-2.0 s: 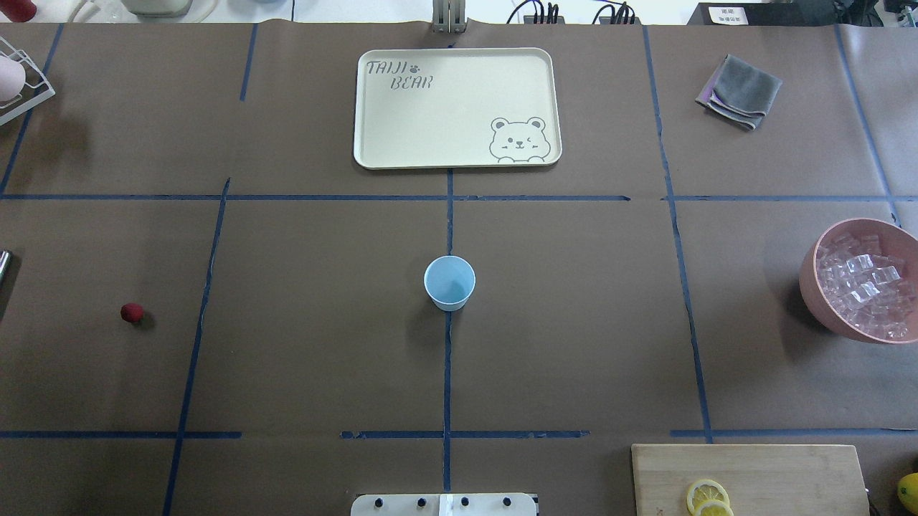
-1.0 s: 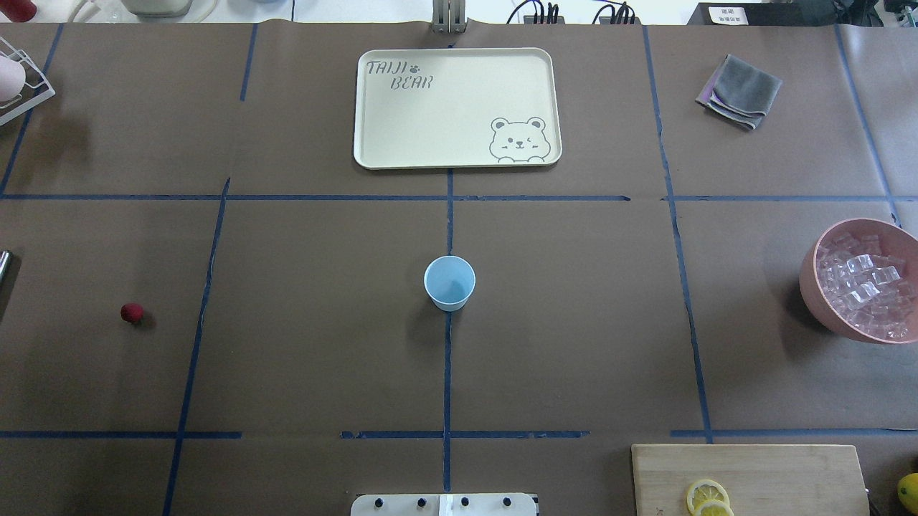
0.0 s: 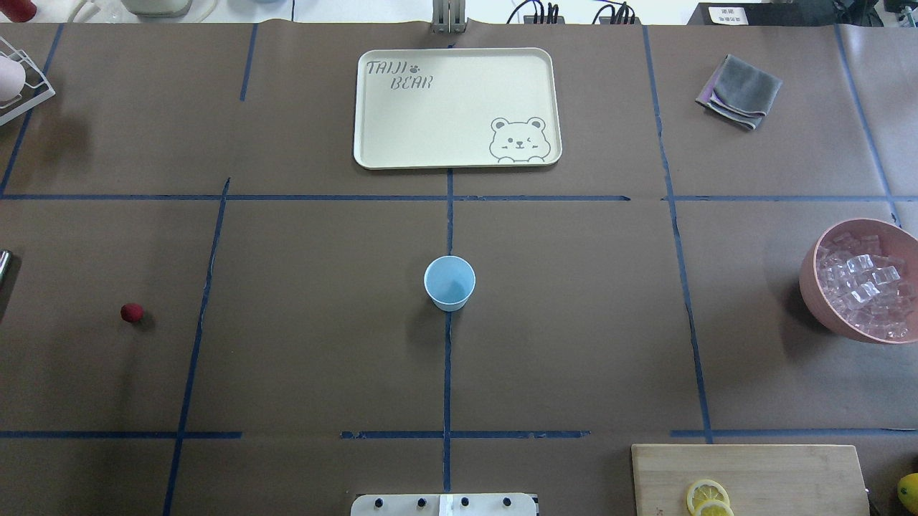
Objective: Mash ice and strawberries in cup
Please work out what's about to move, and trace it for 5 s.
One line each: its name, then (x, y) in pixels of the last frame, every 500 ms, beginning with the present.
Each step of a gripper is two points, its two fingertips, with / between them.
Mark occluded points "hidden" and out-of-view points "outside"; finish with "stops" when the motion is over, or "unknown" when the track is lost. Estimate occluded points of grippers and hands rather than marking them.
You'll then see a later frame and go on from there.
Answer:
robot's right gripper: outside outside outside outside (880, 281)/outside (856, 282)/(916, 287) (840, 282)/(894, 281) (845, 289)/(895, 287) (849, 294)/(893, 291) (848, 299)/(890, 297) (847, 300)/(885, 298)

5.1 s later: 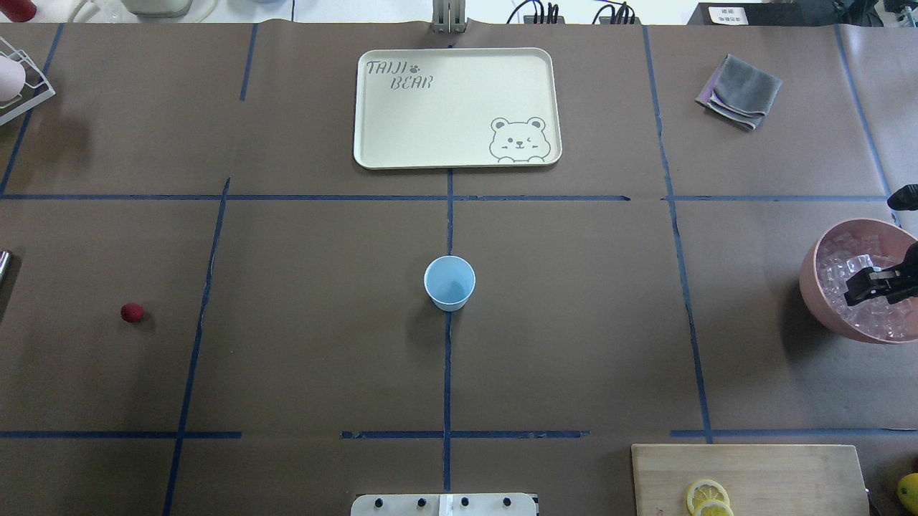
clear ice cube: (865, 292) (865, 292) (864, 292) (867, 286) (857, 259) (761, 229) (634, 229) (545, 248) (456, 267) (443, 271) (442, 287)
robot's right gripper: (847, 300)/(885, 298) (847, 301)/(885, 299) (849, 300)/(879, 299) (854, 297)/(868, 296) (855, 269)/(868, 268) (762, 219)/(777, 218) (580, 238)/(595, 238) (453, 259)/(468, 258) (437, 274)/(451, 273) (438, 276)/(453, 275) (426, 276)/(461, 273)

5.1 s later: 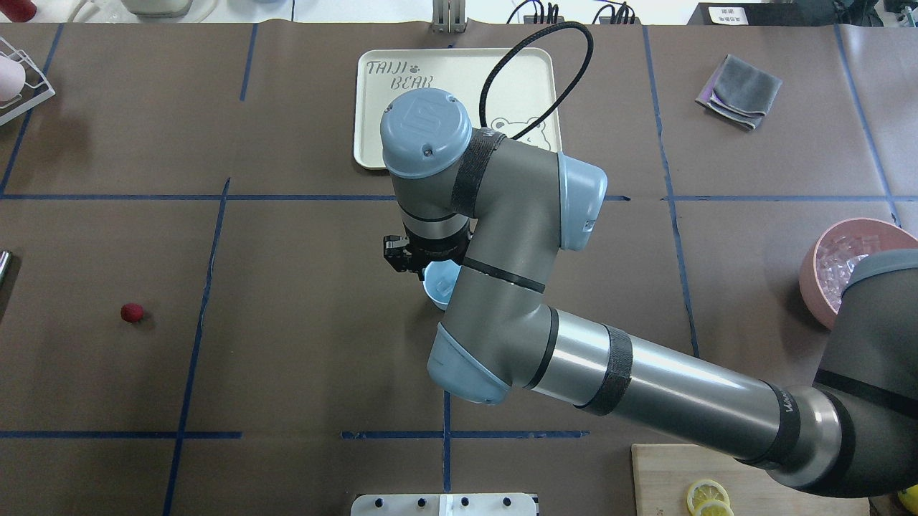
robot's right gripper: (424, 275)/(463, 273) (415, 261)/(477, 257) (513, 221)/(578, 221) (661, 204)/(729, 198) (818, 210)/(885, 193) (885, 227)/outside (891, 241)/outside (888, 256)/outside (877, 270)/(915, 257) (875, 282)/(908, 269) (878, 283)/(907, 272)

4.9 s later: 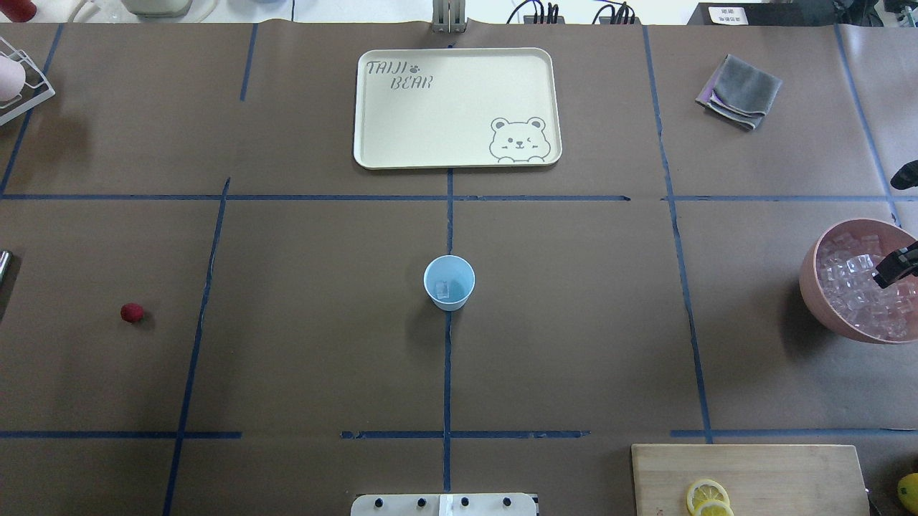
clear ice cube: (886, 275) (886, 275) (886, 275) (884, 274) (883, 270) (899, 260) (777, 251) (649, 242) (529, 237) (463, 260) (447, 269)
robot's right gripper: (878, 283)/(908, 272) (877, 284)/(906, 273) (878, 284)/(905, 274) (881, 283)/(897, 276) (884, 277)/(895, 272) (901, 264)/(914, 259) (807, 213)/(820, 208) (638, 213)/(652, 211) (513, 241)/(528, 241) (444, 268)/(459, 268) (440, 272)/(454, 272)

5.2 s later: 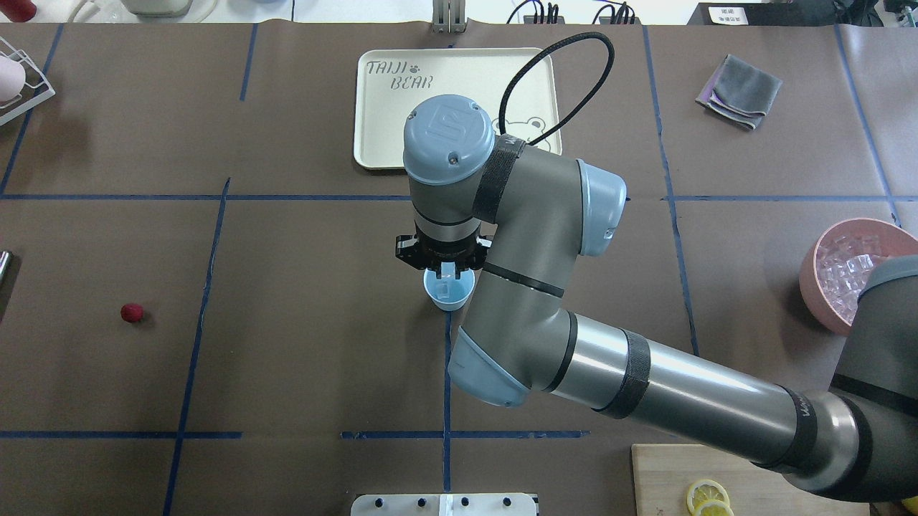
robot's right gripper: (441, 273)/(455, 273) (437, 274)/(458, 274) (420, 271)/(475, 271) (440, 244)/(502, 246) (581, 235)/(647, 232) (760, 228)/(825, 217) (873, 231)/outside (847, 240)/(900, 235) (834, 263)/(884, 257) (841, 269)/(885, 263) (840, 268)/(877, 263)

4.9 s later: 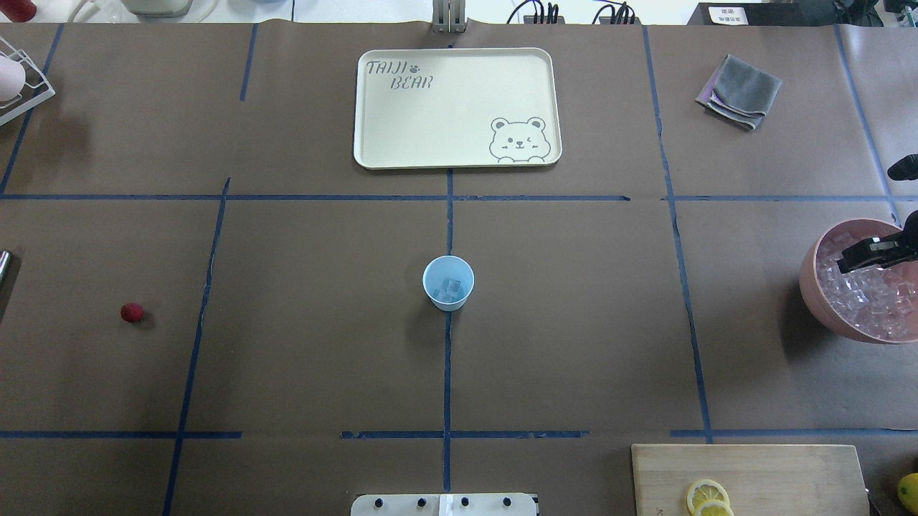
clear ice cube: (859, 264) (859, 264) (859, 264) (859, 263) (860, 261) (861, 243) (778, 233) (638, 253) (499, 272) (455, 275) (446, 273)
robot's right gripper: (840, 268)/(878, 263) (839, 268)/(875, 263) (840, 268)/(874, 264) (846, 270)/(870, 267) (858, 263)/(870, 262) (865, 248)/(878, 247) (771, 221)/(785, 219) (602, 253)/(616, 252) (481, 276)/(496, 275) (444, 275)/(458, 274) (437, 272)/(451, 272)

